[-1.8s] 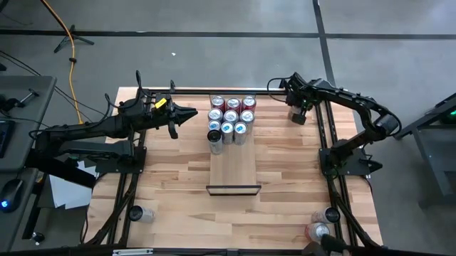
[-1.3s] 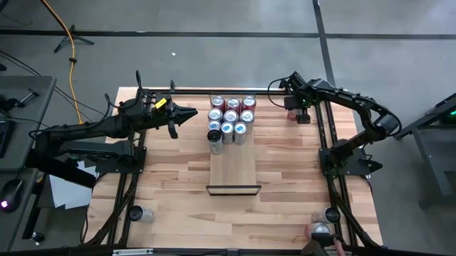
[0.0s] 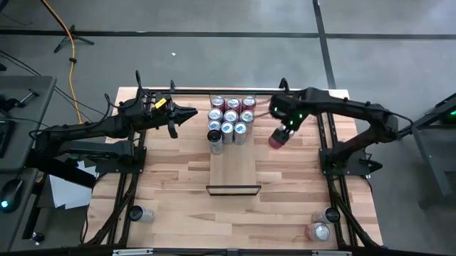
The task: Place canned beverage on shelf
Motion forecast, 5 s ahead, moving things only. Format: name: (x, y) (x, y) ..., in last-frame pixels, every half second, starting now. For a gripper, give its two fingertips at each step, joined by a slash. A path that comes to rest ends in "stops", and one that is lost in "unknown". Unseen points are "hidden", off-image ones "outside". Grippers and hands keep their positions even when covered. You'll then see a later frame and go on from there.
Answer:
red beverage can: (279, 137) hidden hidden hidden (240, 157) (240, 158) (240, 158) (240, 159) (237, 162) (235, 165) (232, 166)
robot's right gripper: (279, 138)/(287, 129) (246, 158)/(253, 146) (239, 162)/(246, 149) (237, 165)/(245, 149) (242, 157)/(243, 139) (253, 155)/(257, 141) (250, 146)/(250, 146) (246, 148)/(246, 148) (246, 156)/(246, 156) (247, 160)/(247, 160) (241, 164)/(241, 164)

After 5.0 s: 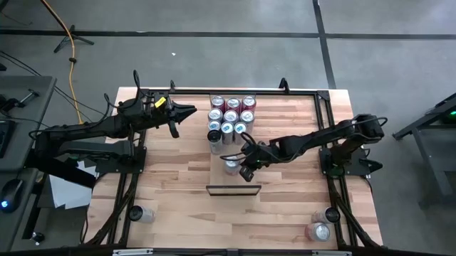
red beverage can: (232, 166) (224, 166) (219, 165) stops
robot's left gripper: (196, 107)/(196, 107) (196, 108)/(196, 108) (195, 107)/(195, 107) (195, 109)/(195, 109) (184, 108)/(184, 108) (193, 123)/(193, 123) stops
robot's right gripper: (241, 164)/(241, 164) (235, 164)/(235, 164) (229, 166)/(229, 166) (232, 168)/(232, 168) (258, 142)/(258, 142) (252, 126)/(252, 126) (253, 119)/(253, 119) (253, 119)/(254, 115) (251, 122)/(255, 111) (252, 134)/(252, 122) (279, 172)/(282, 160)

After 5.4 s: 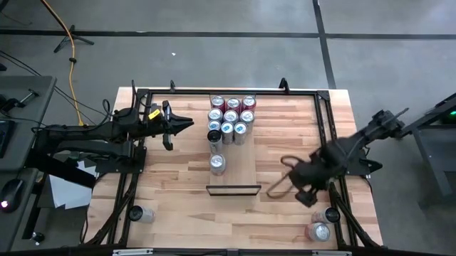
silver can with black lid: (326, 216) (326, 216) hidden hidden hidden hidden (264, 164) (245, 154) (254, 148) (253, 149) (251, 151)
robot's right gripper: (309, 202)/(320, 189) (327, 221)/(341, 209) (336, 223)/(339, 205) (335, 223)/(331, 204) (332, 221)/(328, 206) (314, 200)/(311, 187) (264, 167)/(269, 156) (244, 161)/(248, 150) (257, 154)/(262, 143) (257, 154)/(262, 143) (254, 158)/(259, 146)

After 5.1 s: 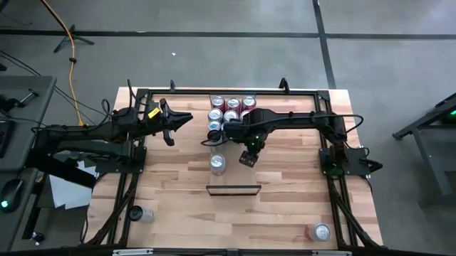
robot's right gripper: (252, 158)/(258, 146) (249, 158)/(254, 145) (253, 148)/(256, 134) (257, 135)/(261, 120) (264, 131)/(269, 116) (272, 135)/(279, 122) (274, 141)/(281, 129) (274, 140)/(281, 128) (274, 139)/(281, 127) (282, 142)/(289, 132) (271, 156)/(271, 156)

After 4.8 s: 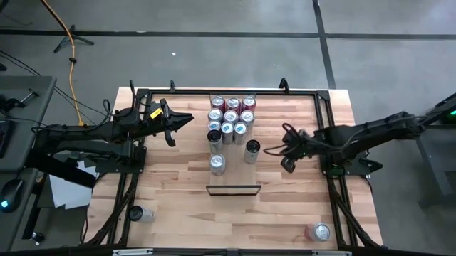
silver can with black lid: (252, 151) (252, 151) (246, 151) (237, 150) (232, 146) stops
robot's left gripper: (192, 116)/(192, 116) (192, 116)/(192, 116) (192, 116)/(192, 116) (192, 116)/(192, 116) (192, 116)/(192, 116) (196, 118)/(196, 118) (197, 117)/(197, 117) (194, 118)/(194, 118) (179, 116)/(179, 116) (184, 124)/(184, 124) (186, 124)/(186, 124)
robot's right gripper: (281, 152)/(281, 152) (262, 153)/(262, 153) (254, 155)/(254, 155) (242, 157)/(242, 157) (240, 151)/(240, 151) (237, 149)/(237, 149) (236, 147)/(236, 147) (238, 151)/(238, 151) (259, 125)/(259, 125) (254, 119)/(254, 119) (253, 120)/(253, 120)

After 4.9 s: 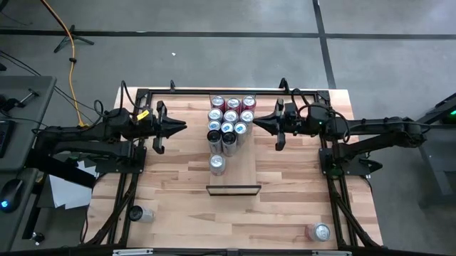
robot's left gripper: (186, 124)/(186, 124) (186, 123)/(186, 123) (186, 123)/(186, 123) (186, 123)/(186, 123) (186, 122)/(186, 122) (188, 130)/(188, 130) (163, 168)/(162, 169) (147, 178)/(146, 190) (127, 185)/(136, 196) (121, 207)/(134, 216) (127, 208)/(139, 217)

